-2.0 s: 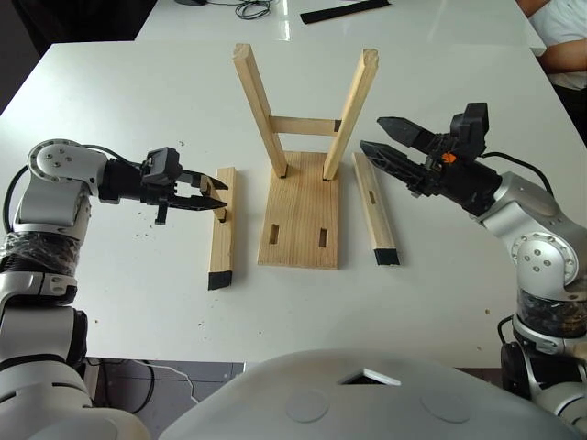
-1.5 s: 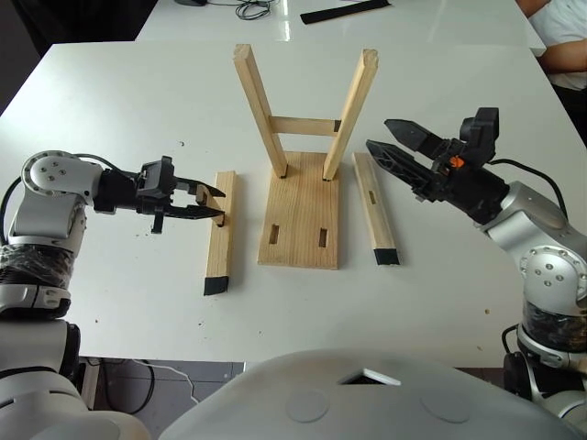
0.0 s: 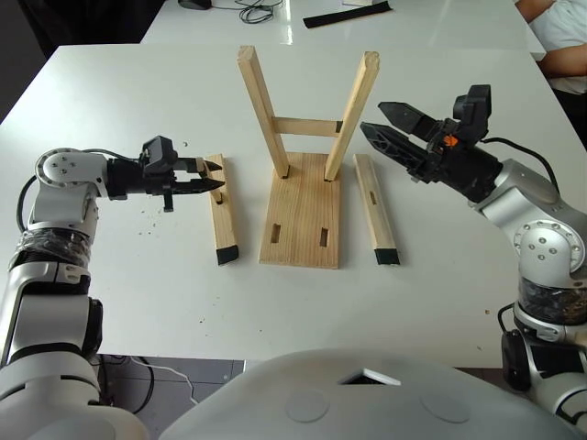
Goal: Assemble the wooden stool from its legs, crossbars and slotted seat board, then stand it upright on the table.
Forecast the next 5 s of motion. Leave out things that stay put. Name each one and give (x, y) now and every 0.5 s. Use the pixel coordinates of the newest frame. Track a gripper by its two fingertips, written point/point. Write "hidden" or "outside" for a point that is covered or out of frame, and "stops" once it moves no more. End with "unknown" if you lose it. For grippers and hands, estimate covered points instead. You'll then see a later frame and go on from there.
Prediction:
wooden leg with black-taped end: (221, 209) (222, 195) (223, 197) (224, 198) (225, 197) (226, 195) (227, 192) (227, 192) (225, 192) (218, 192) (219, 166)
short wooden crossbar: (209, 181) (207, 167) (207, 169) (207, 171) (207, 171) (208, 169) (209, 167) (210, 166) (205, 168) (197, 168) (187, 167)
left gripper: (223, 168)/(226, 183) (221, 147)/(230, 170) (174, 95)/(195, 106) (128, 43)/(161, 42) (129, 62)/(164, 57) (162, 129)/(192, 125) (194, 196)/(220, 194) (217, 203)/(244, 198) (223, 210)/(245, 206) (213, 212)/(233, 210) (209, 183)/(230, 186)
right gripper: (378, 104)/(360, 124) (391, 91)/(371, 108) (392, 95)/(372, 111) (394, 99)/(373, 114) (396, 106)/(374, 118) (398, 113)/(376, 124) (400, 121)/(378, 130) (391, 115)/(370, 126) (382, 113)/(362, 124) (380, 115)/(359, 124) (374, 97)/(353, 102)

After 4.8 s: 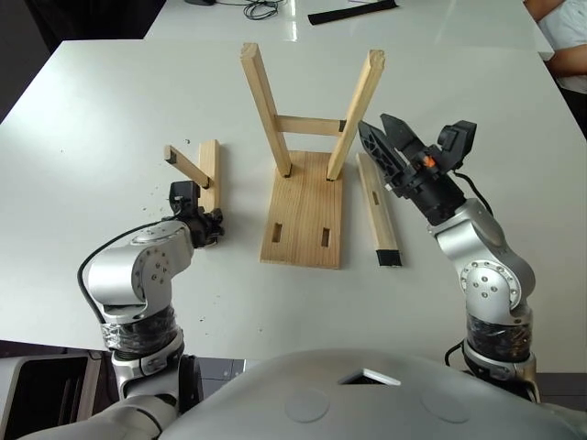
wooden leg with black-taped end: (210, 192) (234, 126) (257, 59) (277, 37) (311, 64) (332, 78) (347, 76) (370, 97) (372, 153) (373, 197) (359, 195)
short wooden crossbar: (187, 167) hidden hidden hidden hidden (227, 47) (252, 52) (290, 83) (300, 146) (306, 196) (295, 198)
left gripper: (199, 211)/(219, 210) (223, 141)/(247, 150) (248, 71)/(275, 89) (260, 49)/(291, 78) (278, 89)/(304, 122) (289, 112)/(314, 147) (281, 115)/(305, 148) (246, 131)/(269, 153) (195, 157)/(218, 157) (155, 178)/(178, 160) (175, 174)/(200, 159)
right gripper: (382, 115)/(359, 121) (362, 71)/(344, 74) (342, 26)/(330, 28) (361, 0)/(352, 6) (356, 0)/(346, 20) (351, 0)/(341, 21) (354, 7)/(349, 23) (361, 46)/(361, 72) (359, 117)/(352, 143) (355, 173)/(344, 200) (337, 175)/(331, 204)

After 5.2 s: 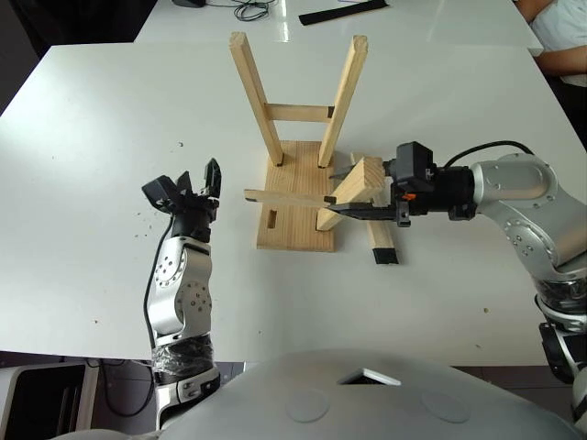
wooden leg with black-taped end: (351, 194) (343, 183) (347, 178) (352, 174) (355, 170) stops
short wooden crossbar: (290, 199) (283, 187) (288, 184) (293, 182) stops
slotted wooden leg with black-taped end: (375, 208) (375, 208) (375, 208) (375, 208) (376, 207) (378, 204) (393, 164) (417, 111) hidden hidden (316, 48)
left gripper: (188, 170)/(214, 158) (210, 168)/(237, 158) (193, 176)/(220, 165) (176, 185)/(203, 171) (161, 192)/(188, 177) (156, 195)/(180, 178) (126, 164)/(149, 142) (89, 124)/(109, 95) outside outside (261, 0)/(307, 0)
right gripper: (328, 177)/(325, 207) (322, 166)/(318, 192) (346, 179)/(335, 200) (370, 191)/(352, 208) (391, 204)/(368, 218) (397, 216)/(378, 233) (415, 182)/(396, 194) (420, 83)/(394, 87) (394, 10)/(367, 17) (393, 35)/(379, 61) (391, 60)/(391, 105)

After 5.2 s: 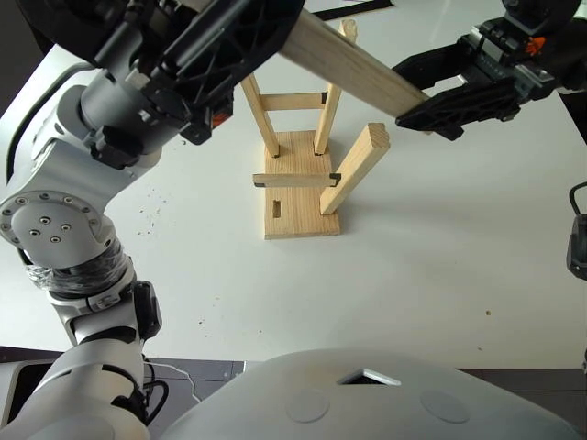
slotted wooden leg with black-taped end: (316, 48) (297, 48) (239, 76) (178, 120) (209, 154) (224, 185) (219, 185) (218, 171) (226, 167) (233, 165) (238, 159)
wooden seat board with two braced legs: (296, 159) (296, 159) (296, 159) (296, 159) (296, 159) (300, 161) (298, 162) (295, 162) (300, 161) (307, 159) (310, 157)
left gripper: (261, 0)/(307, 0) (222, 0)/(270, 0) (198, 33)/(233, 46) (192, 85)/(208, 113) (219, 122)/(234, 146) (232, 157)/(246, 181) (231, 162)/(239, 188) (236, 152)/(237, 179) (247, 151)/(244, 178) (254, 150)/(251, 177) (259, 143)/(256, 170)
right gripper: (391, 70)/(395, 122) (393, 26)/(412, 82) (441, 5)/(450, 38) (502, 0)/(487, 0) (487, 0)/(470, 0) (476, 0)/(458, 0) (478, 0)/(452, 0) (473, 7)/(446, 26) (437, 42)/(411, 75) (406, 74)/(378, 106) (403, 71)/(373, 101)

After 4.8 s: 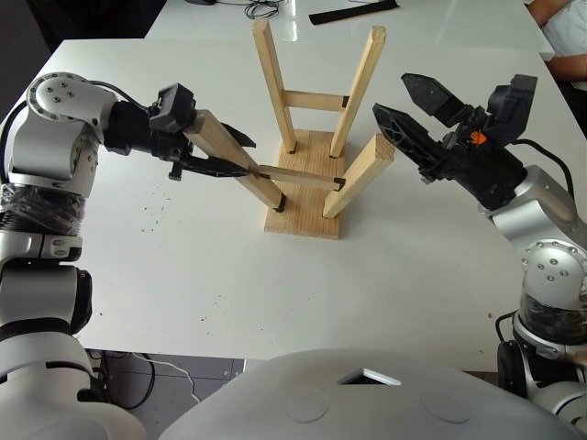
wooden leg with black-taped end: (359, 176) (365, 173) (371, 170) (400, 158) (399, 151) (405, 149) (411, 146) (413, 149) (419, 149) (413, 150) (404, 150)
short wooden crossbar: (301, 178) (306, 174) (312, 170) (341, 168) (349, 161) (352, 160) (355, 158) (357, 158) (364, 155) (358, 157) (347, 159)
slotted wooden leg with black-taped end: (235, 161) (243, 155) (250, 149) (282, 159) (292, 152) (295, 150) (297, 148) (300, 148) (310, 144) (302, 146) (288, 150)
wooden seat board with two braced legs: (309, 158) (312, 155) (316, 153) (334, 150) (338, 147) (342, 145) (345, 143) (347, 144) (353, 145) (346, 144) (337, 144)
left gripper: (256, 146)/(252, 173) (264, 139)/(260, 165) (271, 132)/(269, 156) (300, 142)/(302, 169) (307, 132)/(315, 154) (311, 131)/(317, 154) (315, 130)/(319, 155) (319, 129)/(323, 153) (329, 124)/(333, 147) (320, 127)/(324, 152) (306, 133)/(310, 159)
right gripper: (403, 74)/(374, 104) (403, 66)/(372, 95) (404, 59)/(371, 86) (437, 12)/(399, 32) (333, 39)/(302, 87) (374, 45)/(355, 74) (415, 51)/(409, 60) (418, 66)/(416, 71) (426, 70)/(423, 74) (466, 42)/(457, 45) (513, 7)/(497, 7)

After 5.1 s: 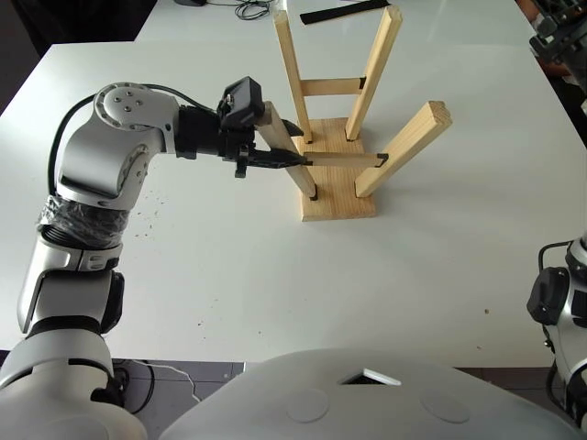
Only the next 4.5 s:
wooden leg with black-taped end: (402, 150) (379, 166) (389, 165) (398, 161) (403, 153) (408, 144) (416, 138) (424, 137) (427, 138) (429, 140)
short wooden crossbar: (345, 159) (320, 178) (330, 176) (340, 170) (347, 165) (354, 160) (362, 156) (369, 154) stops
slotted wooden leg with black-taped end: (285, 151) (259, 173) (268, 170) (278, 160) (289, 158) (299, 155) (309, 152) (315, 149) stops
wooden seat board with two braced legs: (335, 144) (314, 157) (323, 155) (332, 152) (332, 149) (331, 146) (336, 144) (346, 143) (350, 142) (353, 142)
left gripper: (304, 134)/(307, 160) (275, 158)/(280, 185) (286, 154)/(289, 181) (296, 144)/(299, 170) (305, 142)/(310, 169) (313, 141)/(322, 167) (322, 137)/(333, 163) (330, 134)/(339, 158) stops
right gripper: (523, 0)/(504, 0) (492, 0)/(469, 0) (433, 0)/(413, 0) (401, 14)/(394, 14) (388, 82)/(382, 84) (375, 151)/(371, 154) (362, 187)/(359, 190) (352, 172)/(348, 175) (375, 167)/(371, 170) (372, 175)/(369, 178)

